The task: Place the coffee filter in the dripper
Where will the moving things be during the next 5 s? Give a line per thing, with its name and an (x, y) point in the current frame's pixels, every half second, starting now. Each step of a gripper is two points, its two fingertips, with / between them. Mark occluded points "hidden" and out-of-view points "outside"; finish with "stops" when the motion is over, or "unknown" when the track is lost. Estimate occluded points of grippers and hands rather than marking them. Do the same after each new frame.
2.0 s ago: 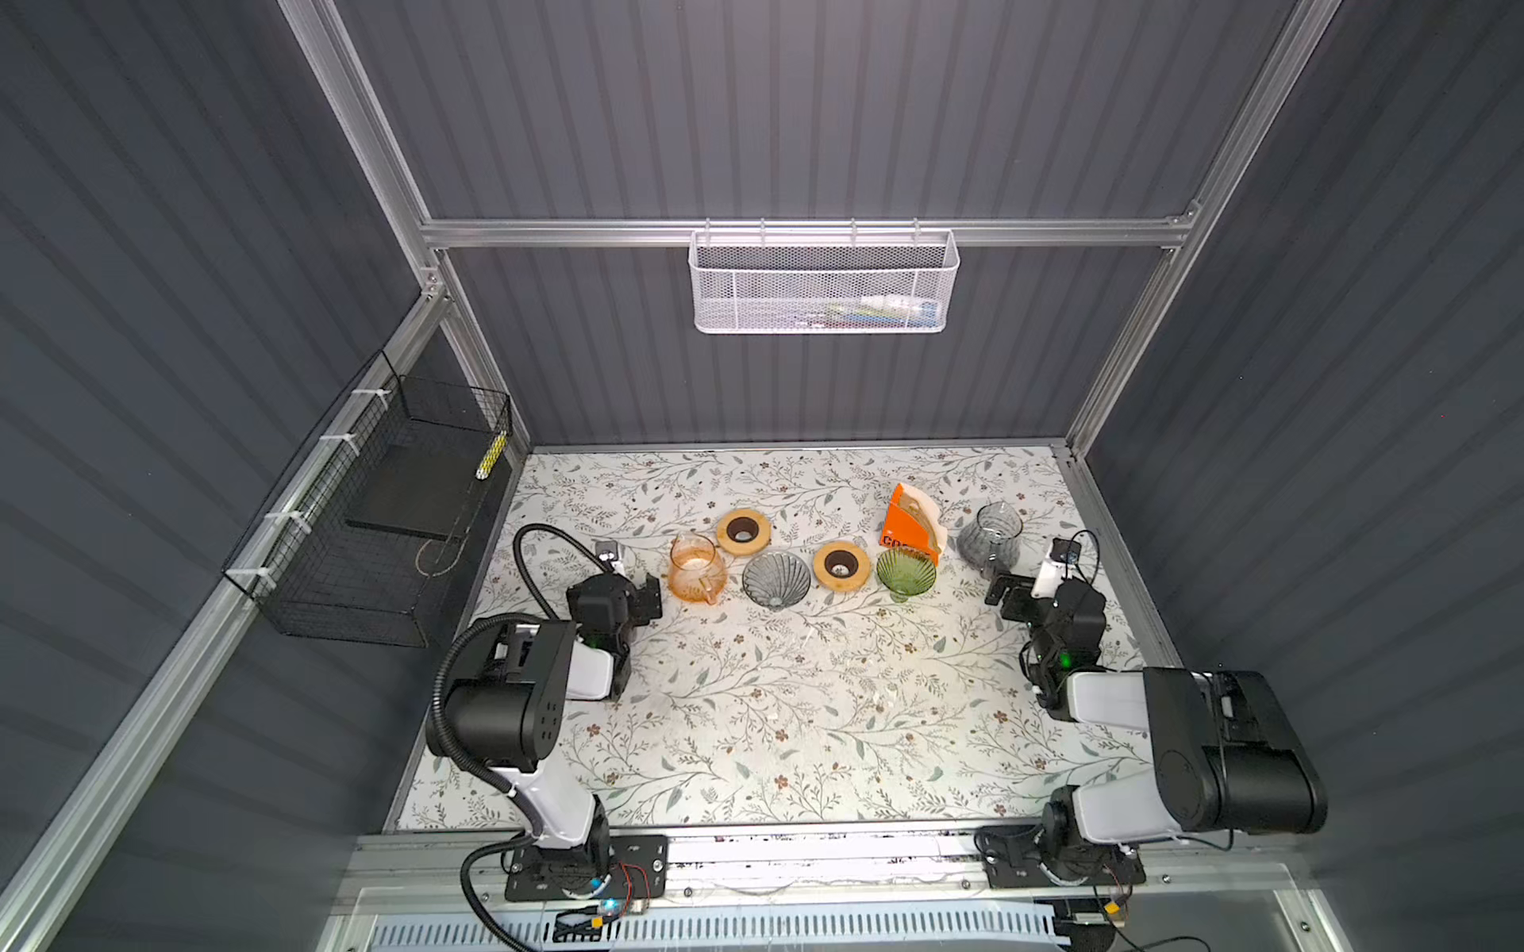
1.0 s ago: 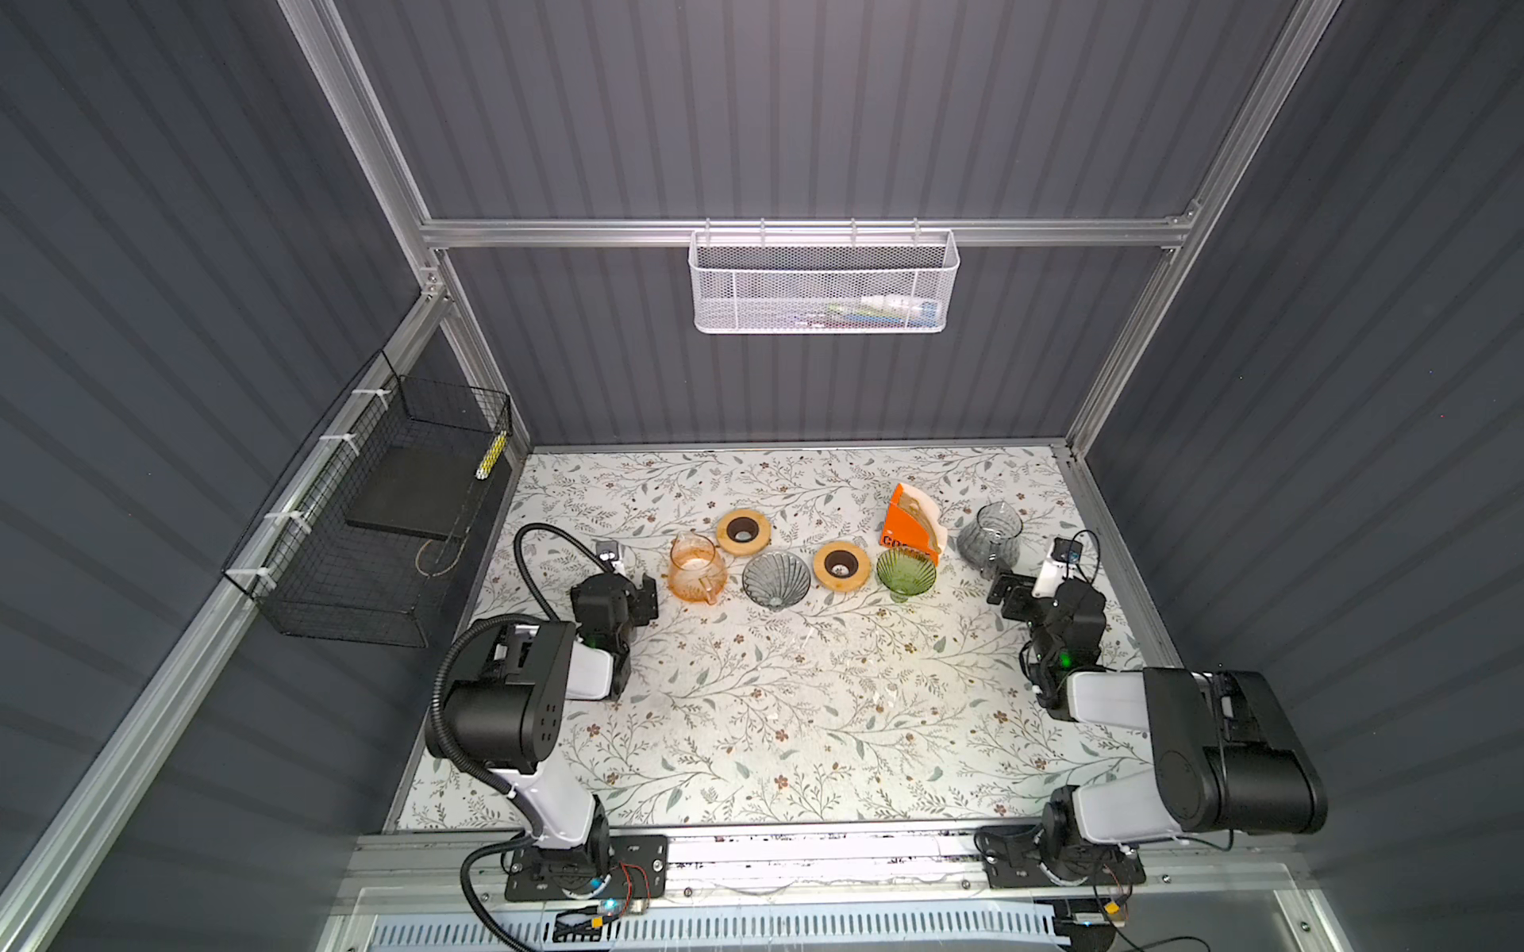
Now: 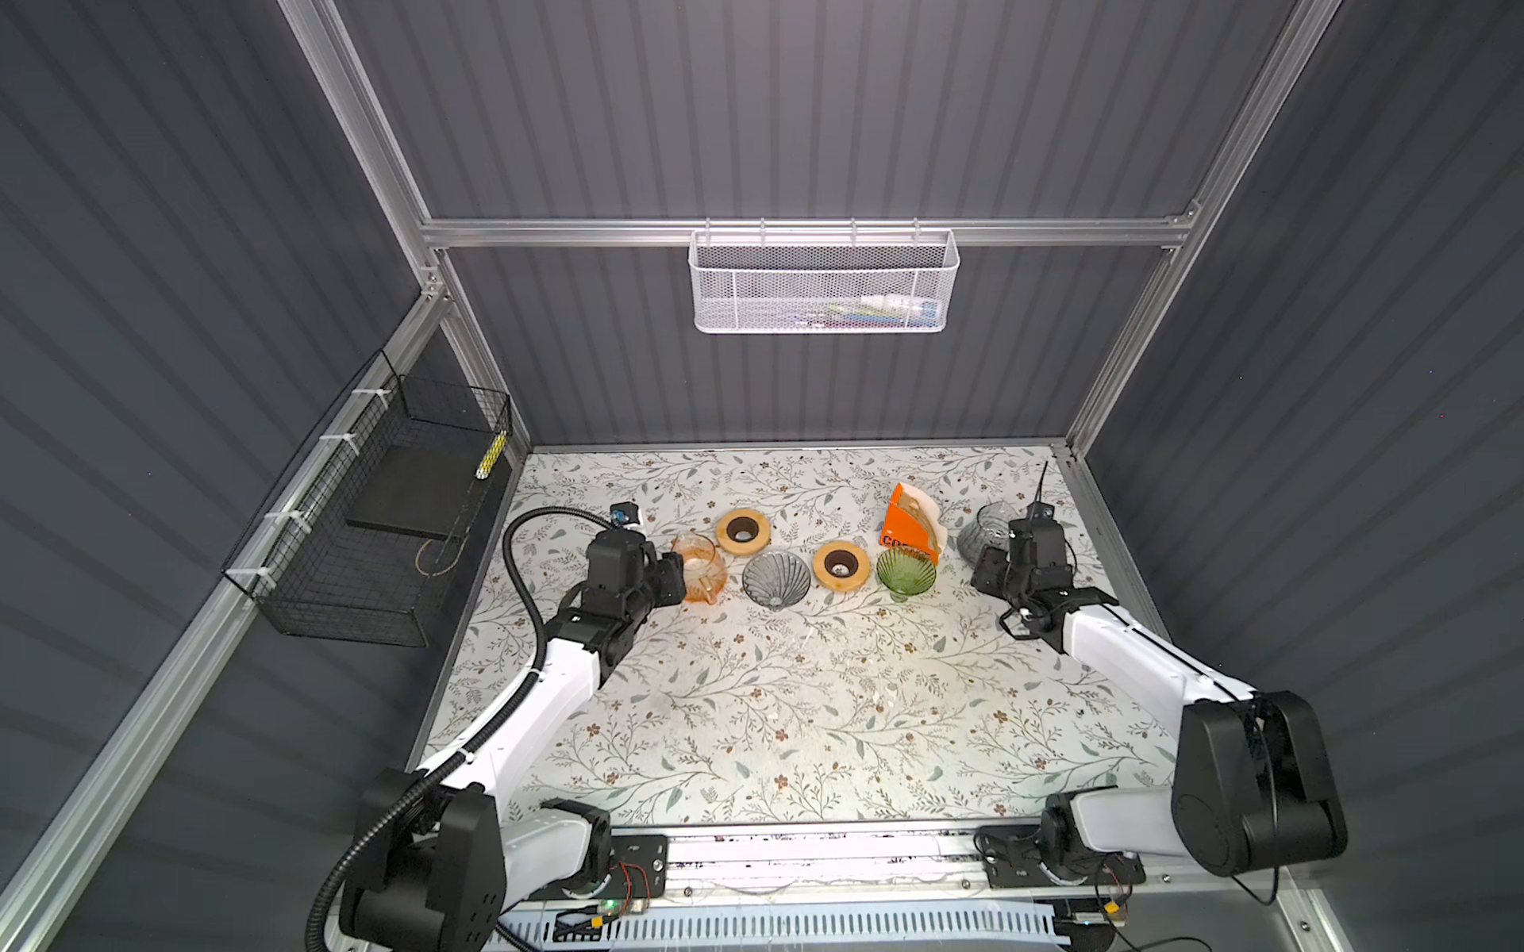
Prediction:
grey glass carafe: (991, 538) (991, 538) (991, 538) (991, 538) (991, 538) (991, 540) (985, 552) (968, 568) (917, 574) (865, 580) (767, 632)
robot's right gripper: (982, 560)/(1019, 572) (983, 559)/(1011, 569) (986, 557)/(1005, 564) (985, 559)/(1002, 563) (987, 565)/(998, 567) (989, 565)/(997, 567) (984, 577)/(993, 579) (985, 596)/(994, 597) (974, 600)/(984, 599) (907, 606)/(917, 602) (801, 659)/(808, 651)

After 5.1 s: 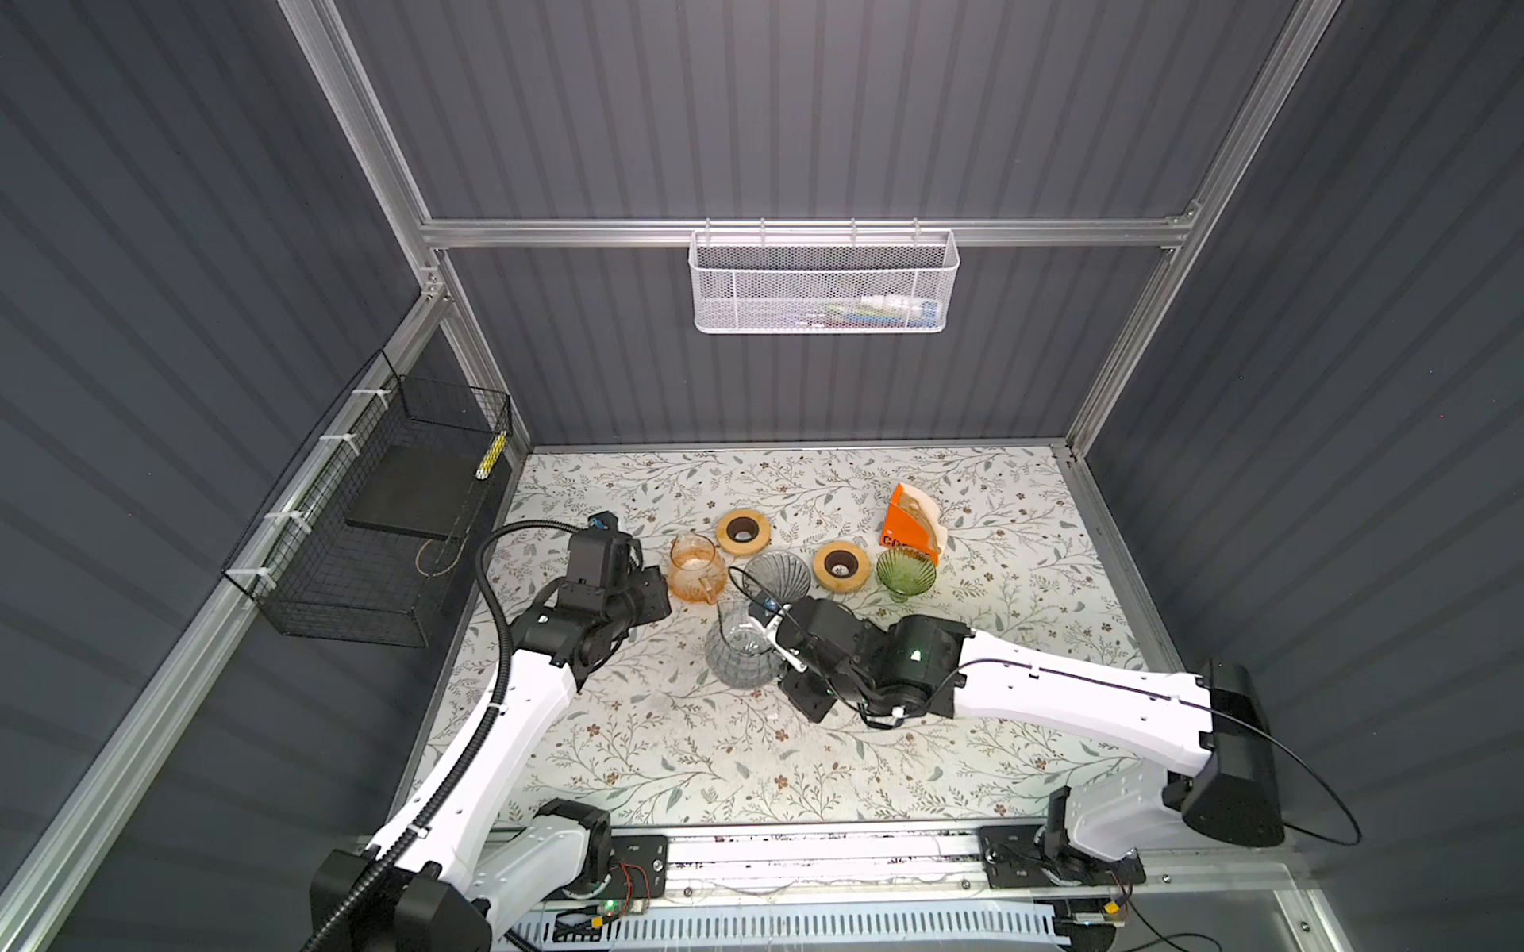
grey glass carafe: (745, 645) (702, 683) (706, 696) stops
robot's left gripper: (630, 587)/(663, 579) (625, 594)/(659, 585) (625, 595)/(659, 587) (625, 595)/(658, 586) (625, 595)/(658, 586) (625, 595)/(658, 586) (624, 595)/(658, 586) (624, 595)/(658, 587) (629, 595)/(663, 588) (649, 577)/(683, 571) (662, 564)/(696, 558)
robot's right gripper: (784, 669)/(791, 661) (744, 700)/(750, 691) (743, 716)/(748, 708) (748, 724)/(752, 715) (748, 720)/(752, 711) (747, 716)/(752, 706) (747, 711)/(757, 692) (749, 710)/(760, 689) (751, 677)/(768, 656) (820, 577)/(841, 568) (828, 555)/(855, 550)

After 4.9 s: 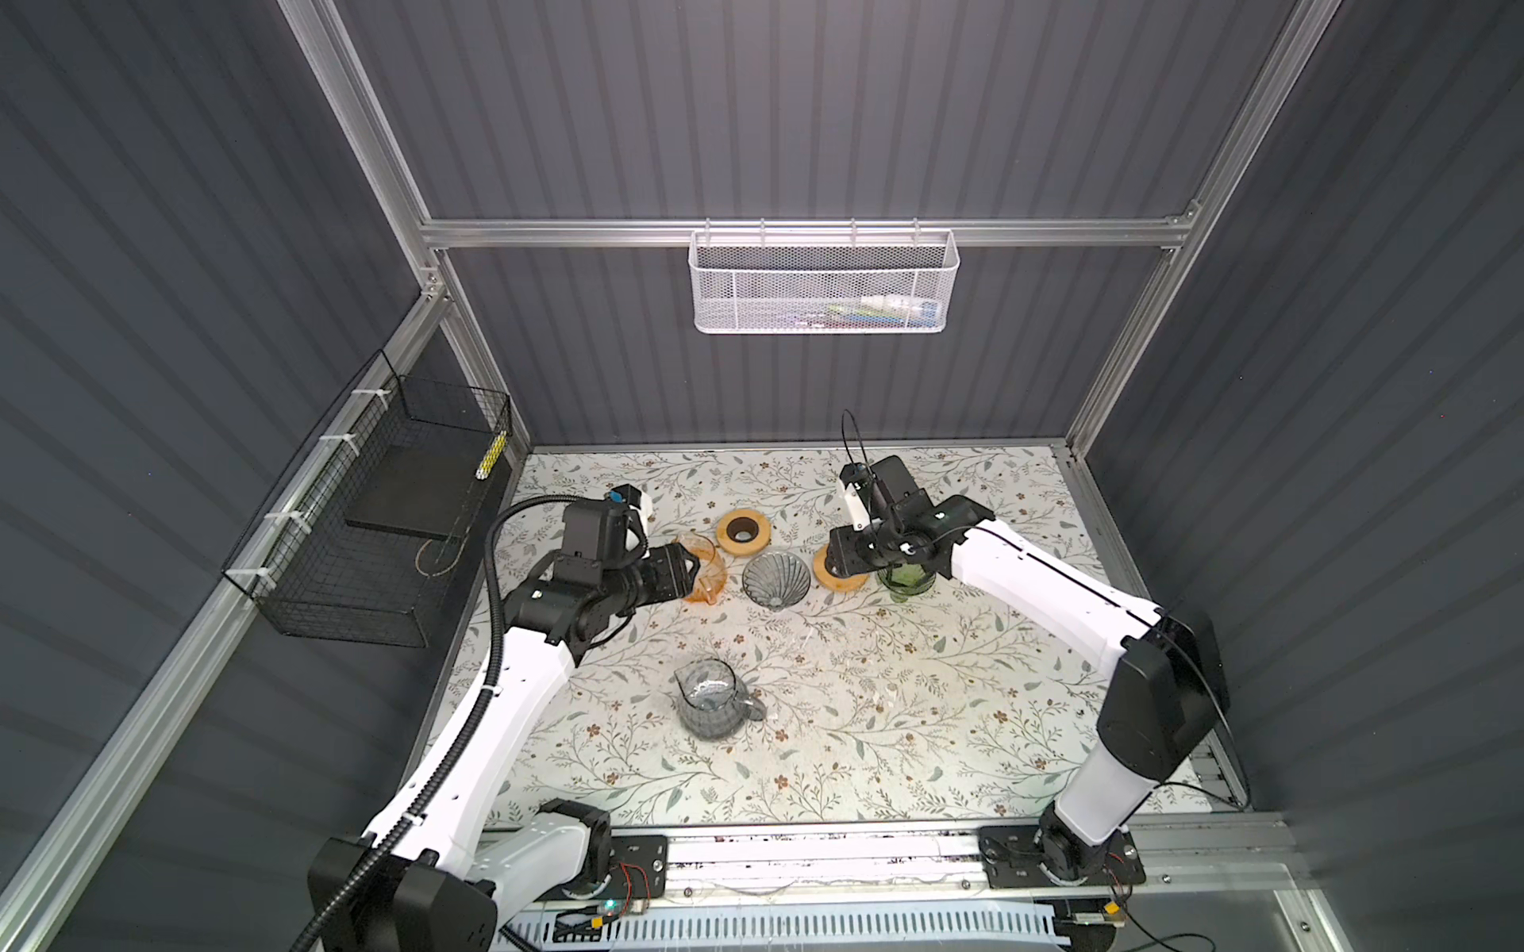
robot's right gripper: (829, 555)/(855, 549) (821, 548)/(850, 545) (815, 555)/(846, 554) (809, 554)/(840, 555) (810, 560)/(839, 561) (809, 559)/(835, 560) (810, 562)/(833, 562) (806, 567)/(830, 566) (810, 569)/(831, 567) (813, 573)/(831, 571) (820, 560)/(838, 558)

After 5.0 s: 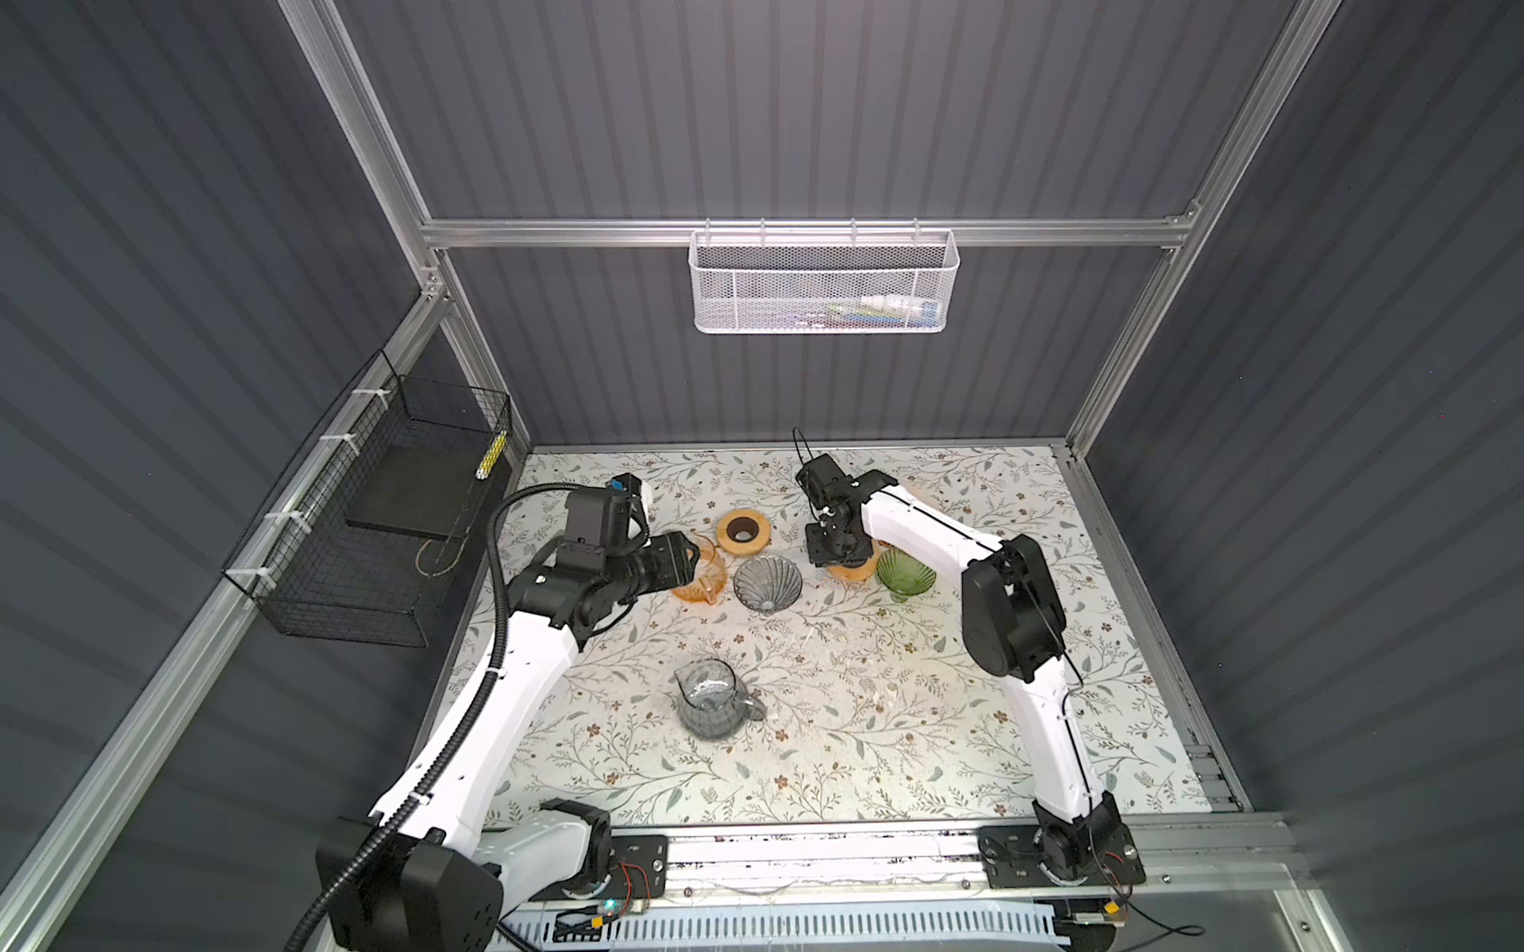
wooden ring holder: (850, 559) (857, 535) (860, 533) (820, 561) (773, 593) (737, 634) (723, 666) (721, 681) stops
robot's left gripper: (661, 556)/(696, 549) (656, 551)/(691, 544) (642, 560)/(679, 552) (624, 605)/(661, 595) (596, 643)/(633, 627) (579, 671)/(619, 651) (572, 674)/(614, 653) (565, 682)/(608, 661) stops
robot's right gripper: (820, 560)/(838, 558) (825, 535)/(843, 533) (824, 530)/(844, 526) (785, 562)/(804, 553) (740, 605)/(758, 591) (700, 655)/(716, 639) (690, 690)/(706, 674) (690, 702)/(706, 687) stops

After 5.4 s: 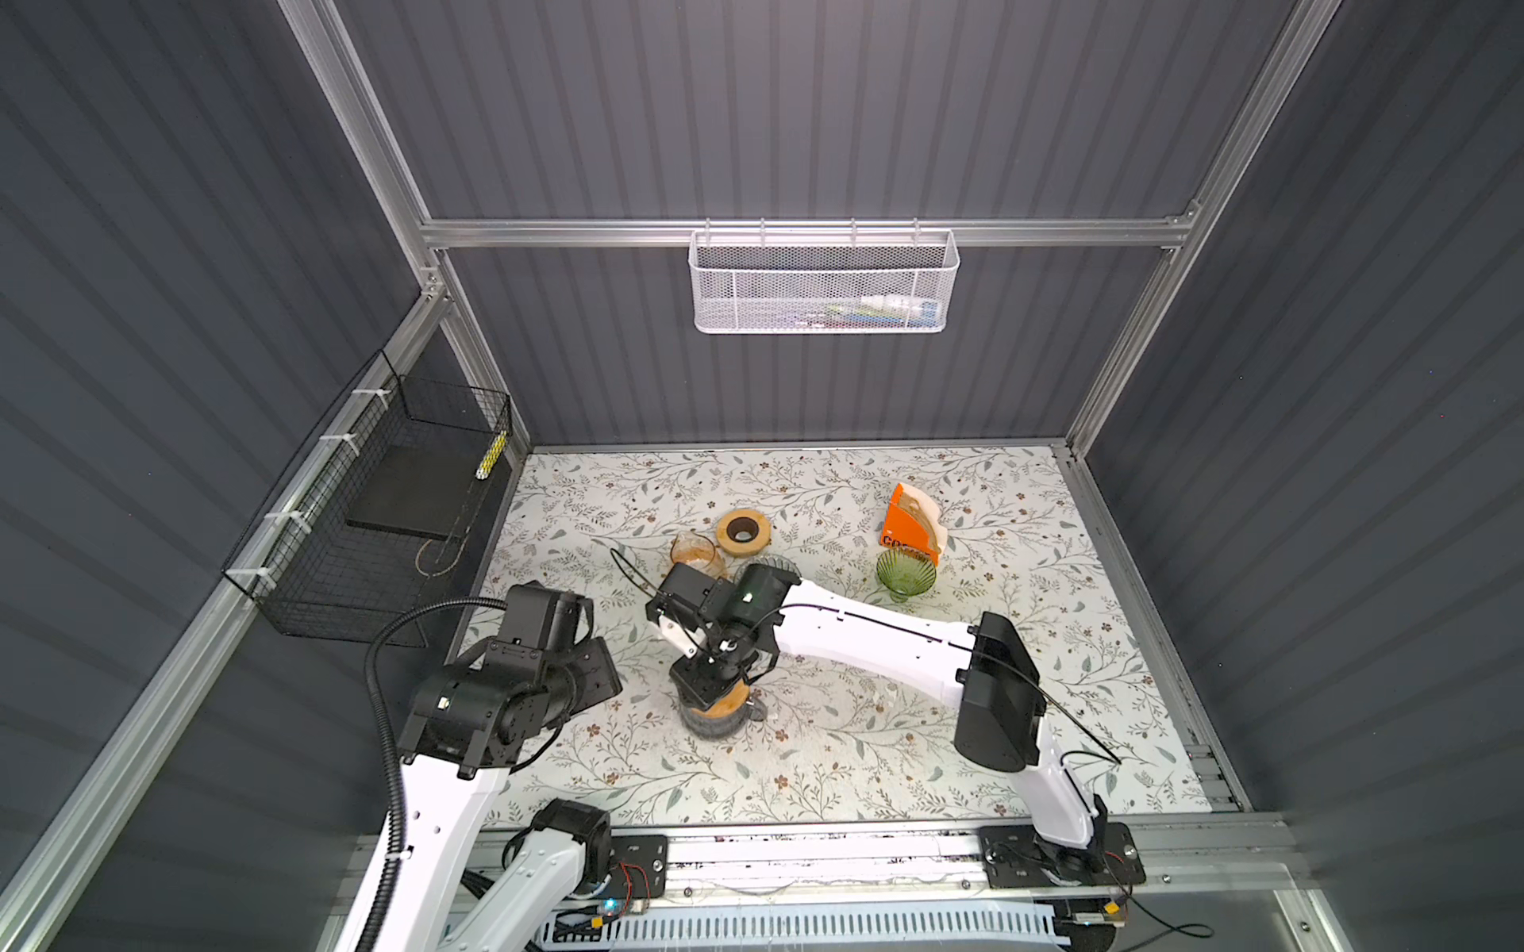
robot's left gripper: (565, 682)/(610, 663) (572, 674)/(616, 656) (588, 654)/(631, 638) (632, 624)/(667, 612) (659, 612)/(691, 602) (694, 587)/(726, 580) (725, 577)/(755, 572) (747, 578)/(777, 575) stops
robot's right gripper: (684, 704)/(704, 686) (678, 707)/(698, 689) (690, 681)/(711, 663) (757, 636)/(779, 624) (806, 594)/(829, 589) (858, 563)/(881, 563) (912, 567)/(935, 573) (930, 575)/(954, 585) (922, 579)/(946, 588) (918, 582)/(938, 589) (918, 584)/(933, 590)

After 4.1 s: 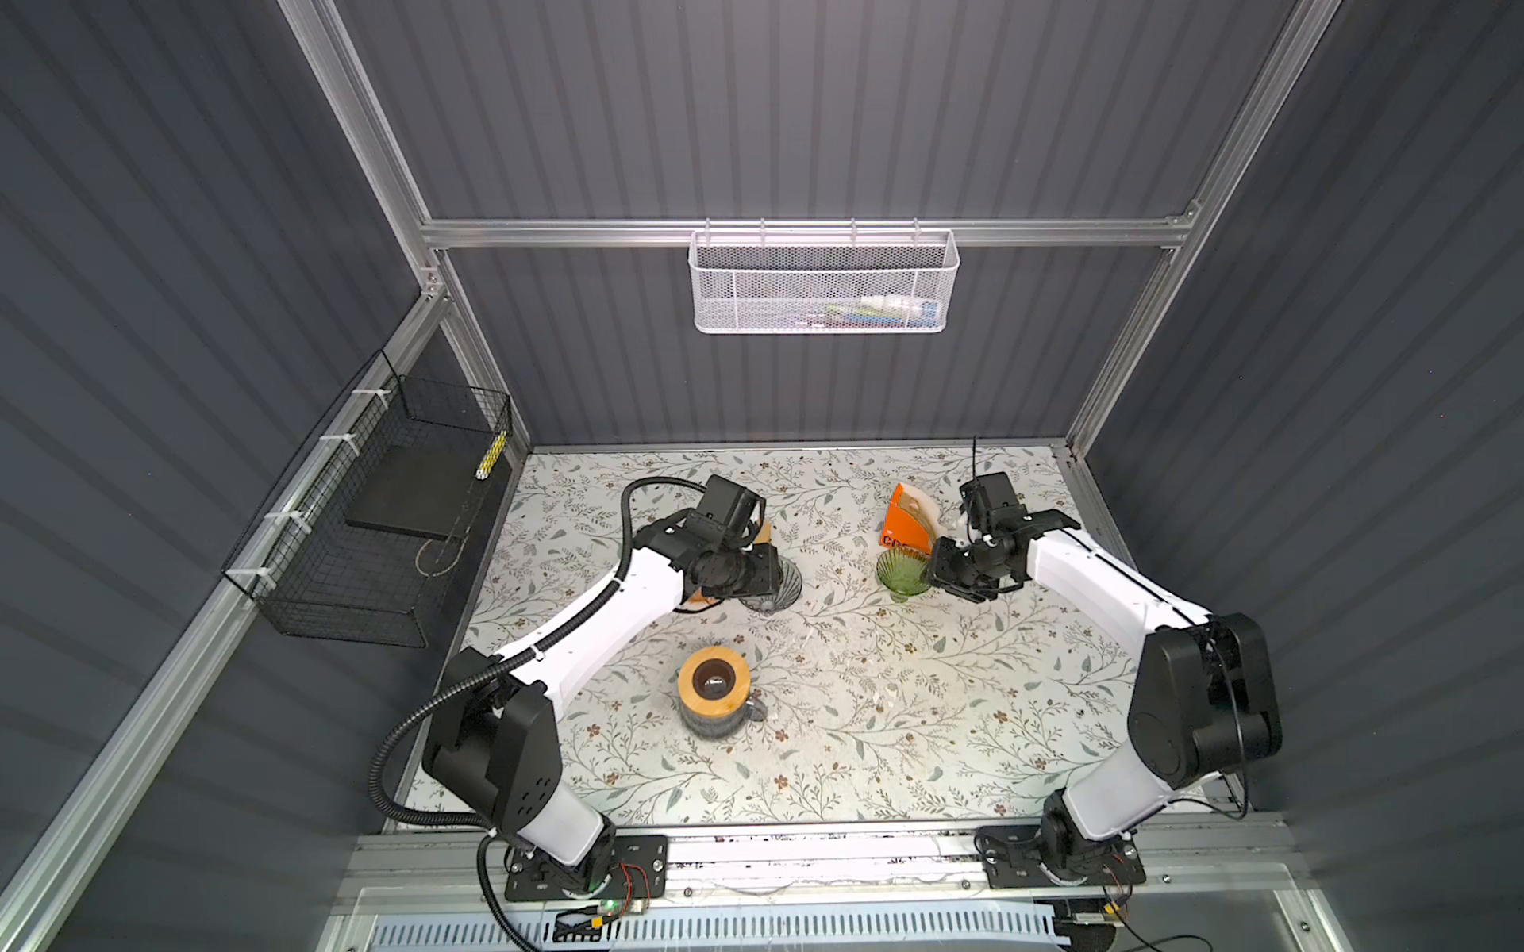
green glass dripper: (905, 571) (905, 571) (905, 571) (903, 573) (903, 576) (900, 566) (853, 566) (774, 597) (734, 645) (717, 659) (712, 662)
robot's left gripper: (751, 575)/(781, 574) (749, 571)/(779, 569) (748, 572)/(778, 570) (744, 573)/(774, 571) (735, 575)/(766, 572) (711, 582)/(742, 579) (674, 602)/(707, 593) (646, 644)/(680, 629) (629, 672)/(659, 657) (639, 675)/(665, 664) (652, 671)/(674, 663)
robot's right gripper: (922, 579)/(945, 588) (918, 581)/(937, 588) (918, 584)/(933, 589) (919, 585)/(925, 587) (920, 585)/(922, 585) (921, 574)/(923, 575) (874, 571)/(876, 571) (793, 597)/(796, 597) (751, 642)/(754, 641) (735, 656)/(737, 655) (730, 656)/(732, 655)

